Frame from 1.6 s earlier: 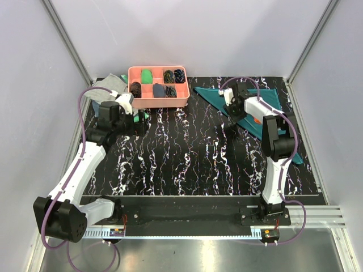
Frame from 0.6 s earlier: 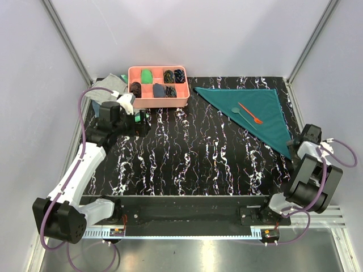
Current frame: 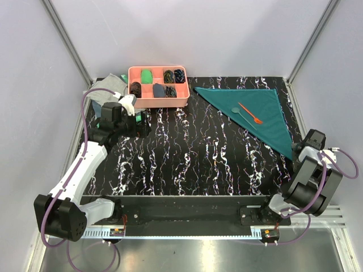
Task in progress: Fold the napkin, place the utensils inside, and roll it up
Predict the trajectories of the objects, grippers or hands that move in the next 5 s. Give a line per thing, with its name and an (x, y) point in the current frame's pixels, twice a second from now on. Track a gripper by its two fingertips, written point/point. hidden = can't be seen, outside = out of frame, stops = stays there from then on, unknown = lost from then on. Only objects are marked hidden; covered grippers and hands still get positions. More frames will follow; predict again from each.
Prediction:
teal cloth napkin: (256, 113) (256, 113) (256, 113) (255, 112) (254, 111) (251, 109) (248, 106) stops
robot's right gripper: (295, 152)/(296, 167) (299, 153)/(300, 164) (298, 159)/(298, 159) (299, 155)/(299, 155) (282, 136)/(282, 136) (263, 114)/(263, 114) (246, 105)/(246, 105) (238, 101)/(238, 101) (233, 101)/(233, 101) (229, 102)/(229, 102) (227, 102)/(227, 102)

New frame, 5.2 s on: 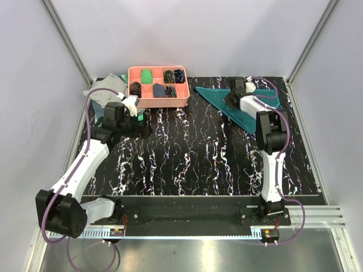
teal cloth napkin: (246, 105) (246, 105) (246, 105) (246, 105) (246, 105) (246, 105) (246, 105) (246, 105) (240, 109) (231, 119) (216, 135)
robot's left gripper: (134, 129)/(152, 131) (134, 128)/(152, 131) (134, 128)/(152, 131) (134, 128)/(152, 131) (134, 128)/(152, 131) (134, 128)/(152, 131) (134, 128)/(152, 130) (134, 128)/(152, 130) (133, 127)/(151, 130) (133, 127)/(151, 129) (140, 150)/(155, 146)
robot's right gripper: (227, 102)/(227, 102) (224, 102)/(224, 102) (217, 98)/(225, 101) (214, 102)/(222, 101) (216, 107)/(223, 105) (216, 106)/(221, 105) (216, 107)/(220, 105) (219, 108)/(219, 108) (215, 114)/(215, 114) (210, 130)/(210, 130) (194, 148)/(194, 148)

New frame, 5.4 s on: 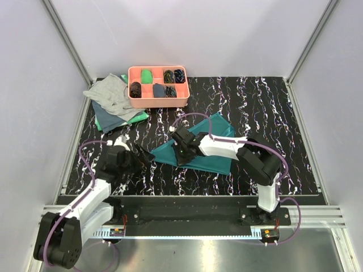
teal cloth napkin: (204, 149) (203, 149) (203, 149) (203, 149) (204, 149) (206, 148) (211, 147) stops
robot's left gripper: (141, 164)/(153, 156) (141, 162)/(148, 153) (137, 162)/(142, 156) (140, 159)/(142, 156) (145, 156)/(145, 156) (179, 138)/(179, 138) (220, 153)/(220, 153) (229, 160)/(229, 160) (230, 164)/(230, 164) (231, 164)/(240, 170) (195, 156)/(206, 158)
robot's right gripper: (179, 164)/(179, 164) (175, 157)/(180, 155) (180, 150)/(185, 149) (182, 148)/(186, 147) (190, 145)/(194, 145) (202, 143)/(207, 143) (211, 142)/(215, 143) (219, 141)/(224, 142) (222, 145)/(227, 146) (230, 138)/(238, 141) (223, 143)/(229, 145)

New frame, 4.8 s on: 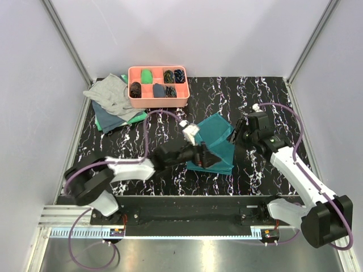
teal cloth napkin: (212, 146) (212, 146) (212, 146) (212, 146) (211, 146) (208, 146) (205, 147) (204, 147) (202, 149) (201, 154) (201, 156)
robot's left gripper: (210, 153)/(221, 158) (180, 169)/(190, 168) (185, 167)/(191, 165) (187, 166)/(190, 165) (186, 163)/(186, 163) (184, 163)/(184, 163) (180, 162)/(180, 162) (178, 160)/(178, 160) (170, 159)/(177, 155) (160, 158)/(171, 156) (159, 160)/(171, 160)
robot's right gripper: (227, 139)/(235, 142) (219, 147)/(224, 149) (217, 148)/(221, 150) (210, 155)/(214, 155) (201, 164)/(206, 161) (186, 170)/(193, 163) (187, 170)/(194, 164) (194, 168)/(196, 166) (193, 169)/(193, 169) (185, 171)/(185, 171) (186, 172)/(186, 172)

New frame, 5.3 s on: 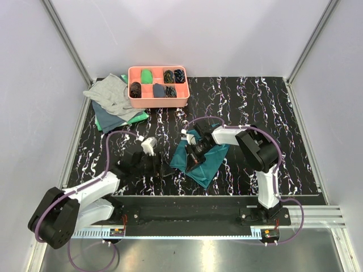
robot's left gripper: (163, 170)/(174, 170) (175, 173)/(184, 172) (177, 154)/(185, 153) (177, 152)/(185, 152) (176, 156)/(185, 156) (165, 158)/(175, 160) (169, 164)/(176, 164) (178, 159)/(183, 158) (177, 157)/(181, 155) (168, 155)/(179, 157) (169, 156)/(179, 159)

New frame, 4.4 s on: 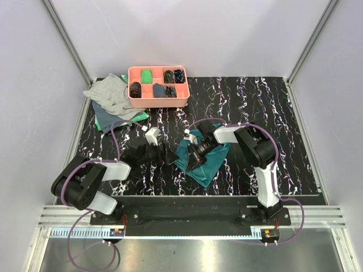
teal cloth napkin: (202, 155) (202, 155) (202, 155) (202, 155) (201, 155) (198, 156) (196, 157) (194, 160) stops
robot's left gripper: (168, 155)/(179, 156) (169, 156)/(179, 159) (173, 155)/(179, 157) (177, 157)/(177, 157) (175, 157)/(175, 157) (173, 161)/(173, 161) (172, 163)/(172, 163) (165, 157)/(174, 156) (159, 159)/(170, 158) (161, 161)/(172, 160) (168, 164)/(170, 164)
robot's right gripper: (187, 172)/(187, 172) (187, 172)/(187, 172) (187, 172)/(187, 172) (187, 171)/(187, 171) (190, 165)/(196, 162) (183, 175)/(190, 168) (186, 173)/(187, 172) (182, 175)/(182, 175) (182, 178)/(182, 178) stops

